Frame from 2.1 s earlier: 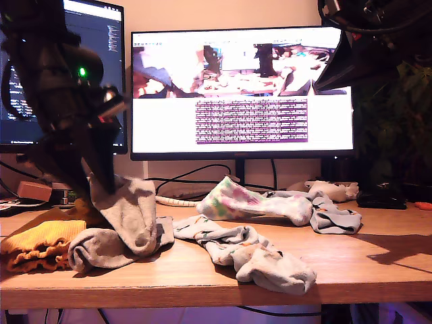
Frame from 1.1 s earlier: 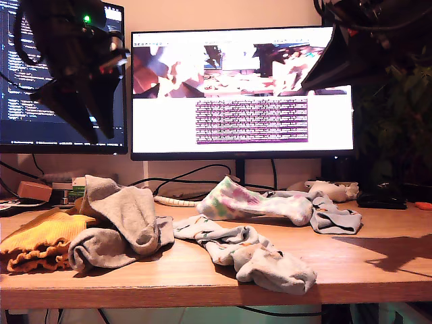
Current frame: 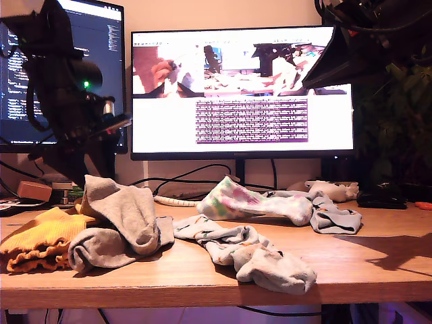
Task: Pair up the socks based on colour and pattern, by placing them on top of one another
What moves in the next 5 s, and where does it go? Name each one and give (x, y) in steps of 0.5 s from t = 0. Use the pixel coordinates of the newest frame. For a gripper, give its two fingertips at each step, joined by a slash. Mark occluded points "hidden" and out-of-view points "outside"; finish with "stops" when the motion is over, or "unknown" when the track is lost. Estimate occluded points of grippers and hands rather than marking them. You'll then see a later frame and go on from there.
plain grey sock: (124, 212) (124, 212) (124, 212) (124, 212) (124, 213) (129, 210) (135, 206) (135, 212) (132, 224) stops
left gripper: (89, 192)/(109, 188) (89, 192)/(109, 188) (89, 192)/(109, 188) (90, 193)/(108, 188) (91, 192)/(97, 190) (118, 180)/(123, 178) (145, 167)/(149, 166) (149, 167)/(155, 165) (137, 157)/(148, 153) (130, 125)/(135, 123) (111, 121)/(116, 120)
right gripper: (302, 84)/(305, 88) (302, 84)/(305, 88) (302, 84)/(306, 88) (302, 82)/(305, 86) (300, 80)/(304, 85) (301, 80)/(304, 85) (301, 80)/(304, 85) (301, 81)/(305, 85) (303, 85)/(306, 89) (297, 102)/(301, 107) (269, 132)/(273, 137)

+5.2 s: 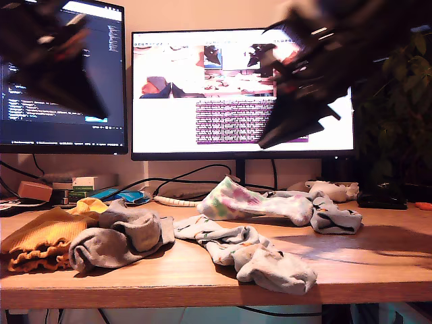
light grey patterned sock: (248, 252) (248, 252) (248, 252) (248, 252) (248, 251) (246, 244) (246, 240) (249, 244) stops
left gripper: (103, 120)/(108, 118) (85, 134)/(90, 130) stops
right gripper: (258, 144)/(262, 148) (220, 178)/(230, 182) (204, 205)/(219, 208) (203, 217)/(220, 219) (202, 225)/(220, 225) (218, 222)/(229, 222) (229, 220)/(237, 220) (222, 212)/(242, 212) (229, 181)/(254, 181) (228, 185)/(247, 185) (228, 190)/(239, 189)

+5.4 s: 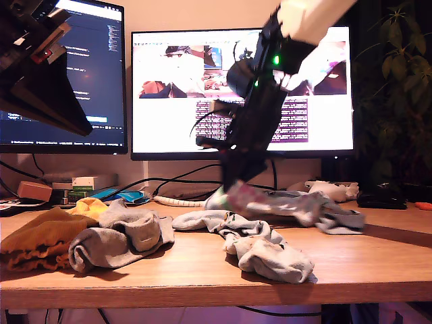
pink and green tie-dye sock: (260, 202) (267, 153) (293, 142) (377, 157) (391, 195) (383, 222) (378, 223) stops
right gripper: (227, 193)/(233, 192) (244, 122)/(251, 119) (266, 108)/(273, 106) (344, 113)/(352, 112) (364, 173)/(372, 172) (345, 212)/(362, 211) (325, 185)/(352, 184) (312, 154)/(337, 156) (317, 172)/(344, 174) (322, 191)/(350, 192) (327, 217)/(334, 217)

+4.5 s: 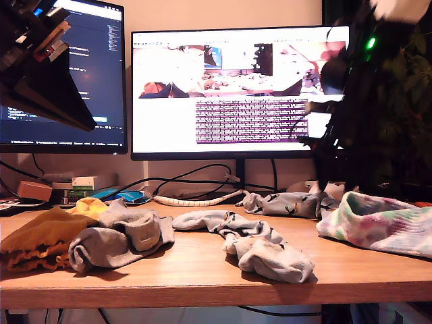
light grey patterned sock: (314, 211) (313, 211) (277, 207) (260, 180) (245, 180) (246, 192) (251, 206) (256, 220) stops
left gripper: (91, 131)/(96, 126) (91, 131)/(96, 126) (91, 131)/(96, 126) (88, 134)/(94, 128) (88, 134)/(93, 129) (88, 133)/(93, 128) (88, 132)/(93, 127) (88, 131)/(93, 126) (101, 95)/(105, 90) (117, 51)/(121, 47) (84, 90)/(87, 86)
right gripper: (322, 191)/(350, 192) (327, 217)/(334, 217) (283, 189)/(291, 189) (271, 156)/(278, 156) (245, 154)/(252, 154) (238, 142)/(251, 144) (236, 127)/(256, 132) (235, 112)/(261, 120) (239, 103)/(256, 108) (244, 95)/(249, 97) (331, 67)/(337, 70)

